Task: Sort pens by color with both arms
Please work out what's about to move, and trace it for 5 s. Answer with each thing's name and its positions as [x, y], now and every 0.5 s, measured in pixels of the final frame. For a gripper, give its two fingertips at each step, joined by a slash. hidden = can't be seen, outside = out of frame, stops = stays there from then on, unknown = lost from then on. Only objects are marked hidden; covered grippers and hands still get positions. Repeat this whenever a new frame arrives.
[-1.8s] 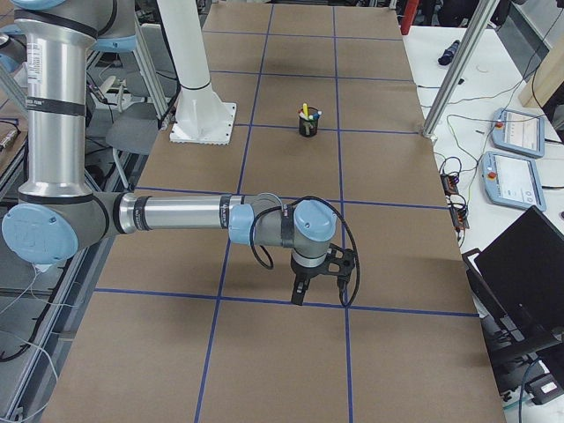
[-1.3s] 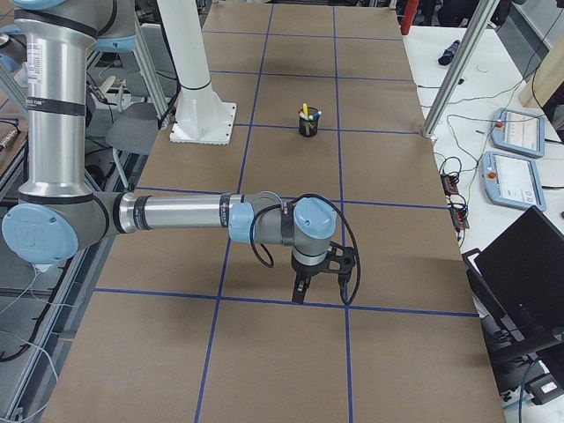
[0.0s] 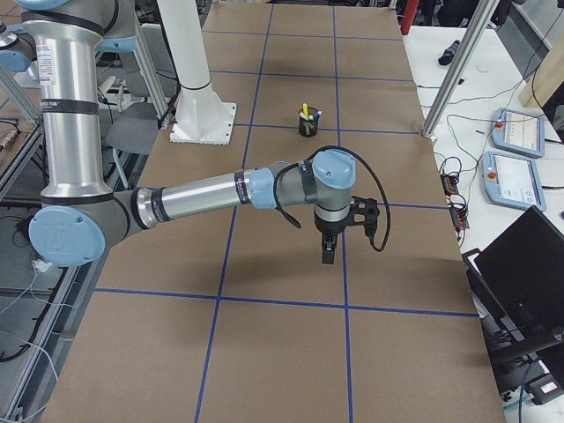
robot's left gripper: outside outside/[337, 1] outside/[336, 7] [339, 1]/[336, 8] stops
robot's right gripper: [330, 230]/[328, 259] [338, 193]/[336, 221] [350, 142]/[347, 166] [357, 104]/[355, 123] [342, 90]/[341, 106] [332, 93]/[331, 108] [327, 100]/[326, 113] [323, 107]/[323, 118] [321, 109]/[321, 119] stops

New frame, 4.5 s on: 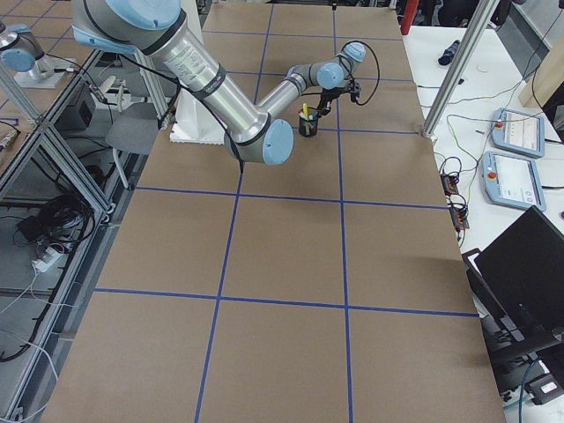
blue marker: [312, 122] [312, 122] [312, 121] [313, 120] [317, 106] [332, 93] [357, 89] [388, 104] [399, 119] [394, 129] [387, 135]
robot's right gripper: [318, 110]/[318, 117] [318, 111]/[318, 117] [319, 111]/[319, 117] [320, 112]/[320, 116] [324, 103]/[324, 106] [332, 78]/[332, 82] [359, 76]/[359, 79] [393, 90]/[393, 93] [391, 108]/[391, 110] [389, 123]/[389, 126] [384, 132]/[384, 134]

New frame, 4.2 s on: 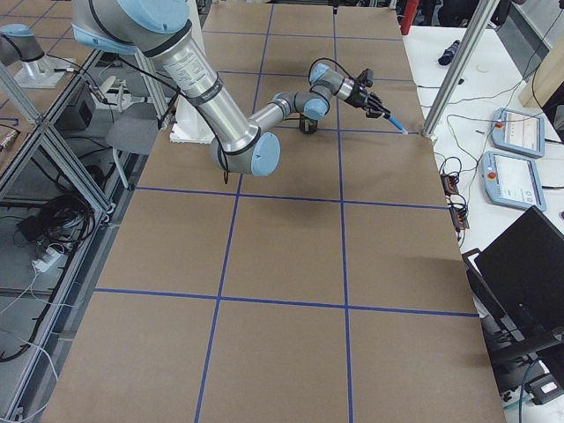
blue marker: [397, 125] [391, 132] [384, 139] [377, 145] stops
robot's left gripper: [336, 8]/[334, 14] [336, 8]/[335, 14] [337, 8]/[335, 14] [338, 8]/[337, 14] [348, 7]/[347, 13] [345, 24]/[344, 30] [331, 55]/[333, 63] [313, 81]/[316, 92] [300, 97]/[303, 108] [298, 103]/[300, 112] [299, 105]/[300, 111]
robot's right gripper: [389, 114]/[389, 117] [387, 130]/[387, 132] [382, 130]/[382, 133] [376, 116]/[377, 128] [387, 107]/[389, 124] [397, 119]/[397, 138] [395, 128]/[395, 148] [388, 130]/[387, 150] stops

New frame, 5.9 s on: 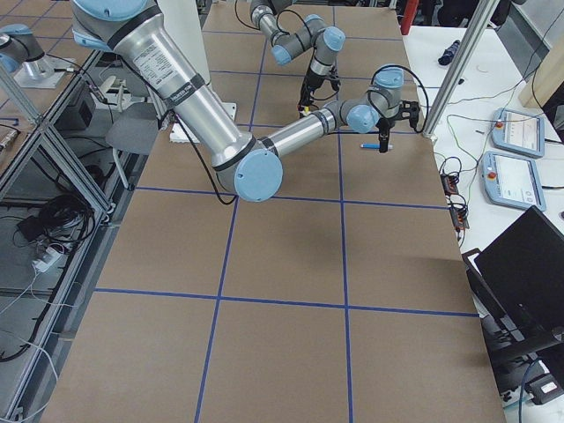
white marker with red cap: [307, 118] [303, 108] [299, 97] [301, 89] [331, 92] [360, 96] hidden hidden hidden [373, 129] [373, 132]
robot's left gripper: [300, 107]/[300, 111] [299, 107]/[299, 109] [294, 91]/[294, 93] [288, 74]/[288, 76] [312, 69]/[313, 71] [349, 89]/[350, 90] [373, 101]/[374, 102] [377, 113]/[378, 114] [366, 123]/[366, 125] [362, 127]/[363, 129] [363, 127]/[363, 129]

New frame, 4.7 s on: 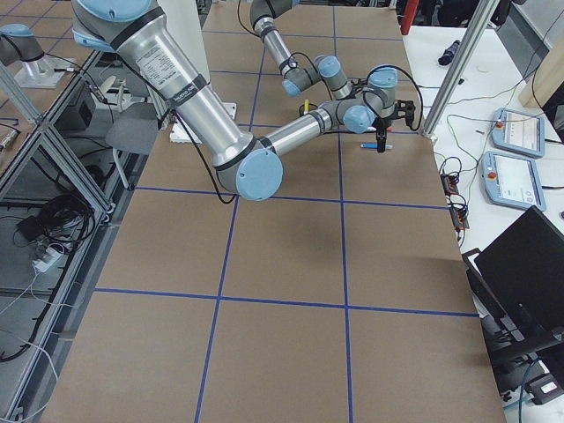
robot's left gripper: [362, 127]/[363, 129] [363, 127]/[364, 129] [364, 121]/[368, 129] [376, 99]/[381, 107] [374, 76]/[378, 83] [370, 60]/[373, 66] [370, 54]/[372, 59] stops
robot's right gripper: [380, 132]/[380, 151] [380, 132]/[380, 151] [380, 131]/[380, 150] [375, 119]/[376, 138] [346, 101]/[346, 120] [316, 91]/[320, 108] [302, 90]/[311, 103] [304, 101]/[314, 112] [304, 108]/[310, 114] [301, 110]/[306, 115] [300, 112]/[304, 116]

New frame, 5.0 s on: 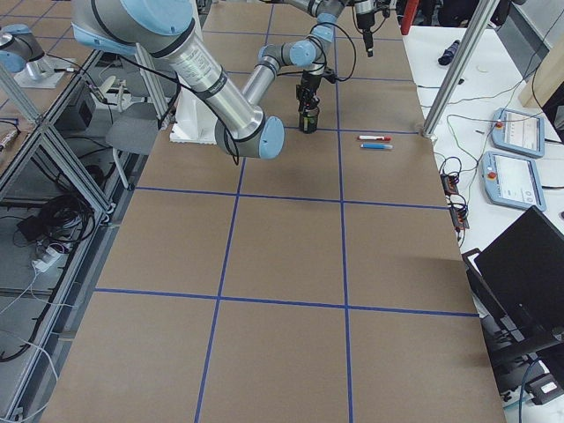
green highlighter: [308, 120] [308, 120] [309, 118] [311, 115] [320, 104] [334, 96] [349, 90] [359, 99] [370, 108] [381, 118] [381, 121]
robot's right gripper: [300, 111]/[304, 116] [301, 114]/[305, 118] [302, 113]/[304, 115] [306, 108]/[308, 110] [305, 95]/[308, 97] [309, 87]/[311, 90] [340, 89]/[341, 92] [365, 100]/[365, 102] [372, 113]/[371, 115] [369, 117]/[369, 119] [370, 112]/[370, 121]

